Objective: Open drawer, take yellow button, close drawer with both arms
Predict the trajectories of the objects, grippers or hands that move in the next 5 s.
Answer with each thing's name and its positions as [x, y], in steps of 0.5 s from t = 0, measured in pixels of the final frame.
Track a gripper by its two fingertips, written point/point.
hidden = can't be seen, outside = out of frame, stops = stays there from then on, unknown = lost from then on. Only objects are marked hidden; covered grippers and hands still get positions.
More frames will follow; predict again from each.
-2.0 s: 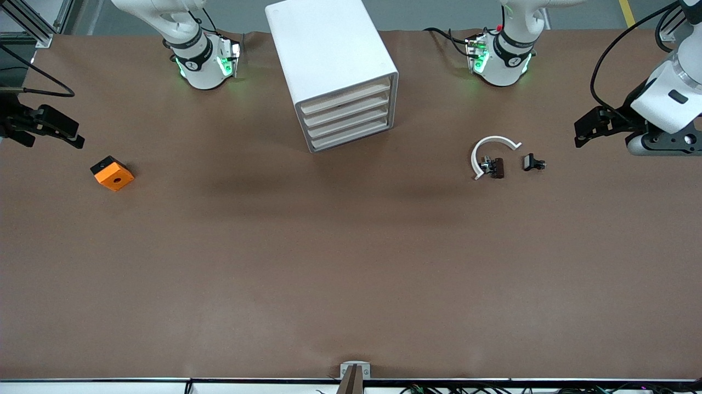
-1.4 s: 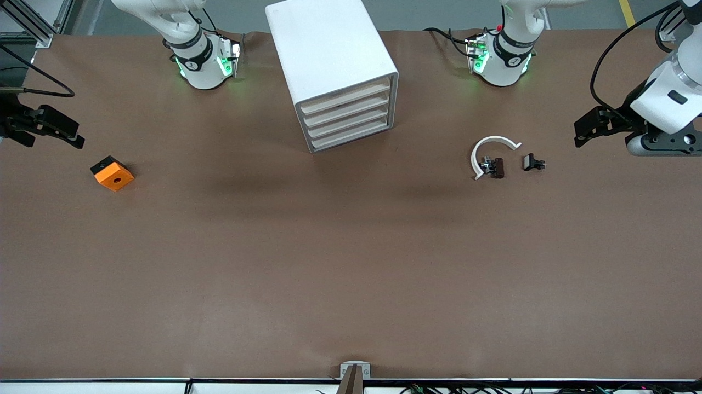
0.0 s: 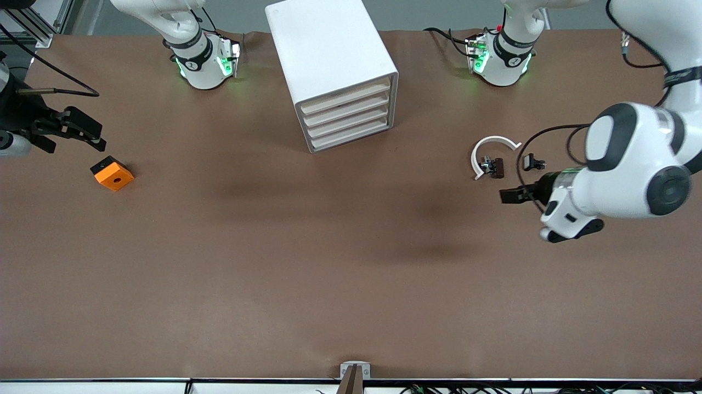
white top drawer: [336, 65] [336, 65] [336, 65] [336, 65] [336, 65] [336, 65] [336, 65] [336, 65] [336, 65] [338, 70] [343, 85]
robot's left gripper: [500, 195]/[532, 186] [435, 201]/[460, 179] [404, 192]/[419, 165] [380, 178]/[387, 148] [383, 148]/[387, 120] [364, 139]/[366, 112] [357, 129]/[356, 110] [355, 116]/[354, 98] [349, 102]/[348, 90] [348, 97]/[348, 93] [354, 113]/[354, 109]
robot's right gripper: [56, 149]/[103, 148] [68, 156]/[114, 153] [79, 160]/[124, 157] [82, 161]/[127, 157] [89, 161]/[133, 158] [94, 162]/[137, 158] [116, 153]/[159, 153] [140, 145]/[182, 149] [140, 144]/[182, 149] [152, 141]/[194, 146] [198, 122]/[238, 133]

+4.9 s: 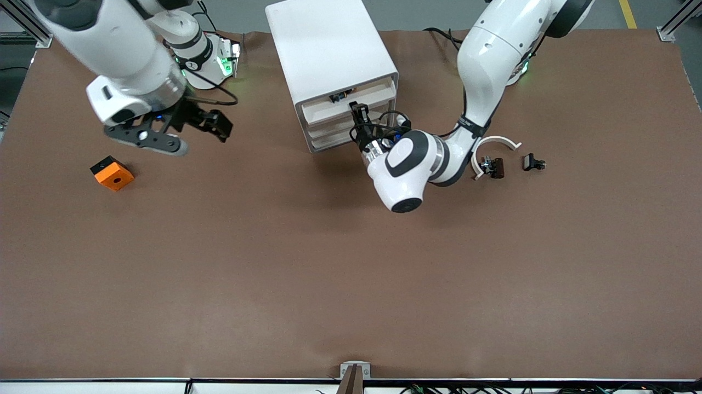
white top drawer: [341, 80] [348, 99] [355, 116] [357, 122] [358, 124] [358, 124] [358, 124] [358, 124] [358, 124] [357, 122] [352, 113]
yellow button with black body: [342, 92] [350, 110] [359, 129] [362, 135] [363, 136] [363, 136] [363, 136] [362, 136] [265, 139] [160, 173] [128, 202]
robot's left gripper: [352, 106]/[351, 102] [359, 128]/[359, 124] [368, 148]/[368, 145] [377, 173]/[379, 154] [401, 202]/[409, 170] [437, 215]/[449, 181] [454, 225]/[475, 198] [449, 227]/[477, 209] [400, 211]/[430, 198] [376, 181]/[406, 170] [369, 153]/[399, 144]
robot's right gripper: [182, 129]/[223, 138] [248, 111]/[283, 128] [310, 107]/[338, 129] [331, 123]/[354, 147] [334, 132]/[355, 156] [339, 130]/[360, 154] [348, 138]/[358, 149] [349, 139]/[358, 150] [257, 144]/[272, 152] [128, 183]/[144, 185] [119, 216]/[133, 216]

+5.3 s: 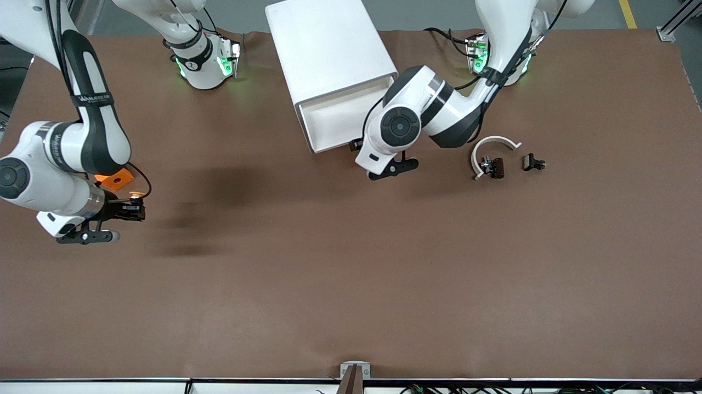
white top drawer: [348, 103] [342, 87] [338, 74] [336, 65] stops
yellow button with black body: [136, 206] [142, 212] [148, 218] stops
robot's left gripper: [360, 145]/[390, 136] [348, 131]/[377, 123] [332, 114]/[361, 105] [333, 120]/[361, 111] [364, 175]/[393, 162] [430, 226]/[459, 208] [497, 240]/[530, 224] [566, 198]/[609, 189] [595, 154]/[642, 148] [600, 129]/[648, 126] [588, 129]/[635, 126]
robot's right gripper: [126, 217]/[140, 216] [135, 222]/[148, 221] [140, 230]/[153, 229] [124, 228]/[151, 225] [104, 189]/[141, 185] [77, 149]/[120, 146] [48, 144]/[95, 141] [35, 141]/[83, 141] stops

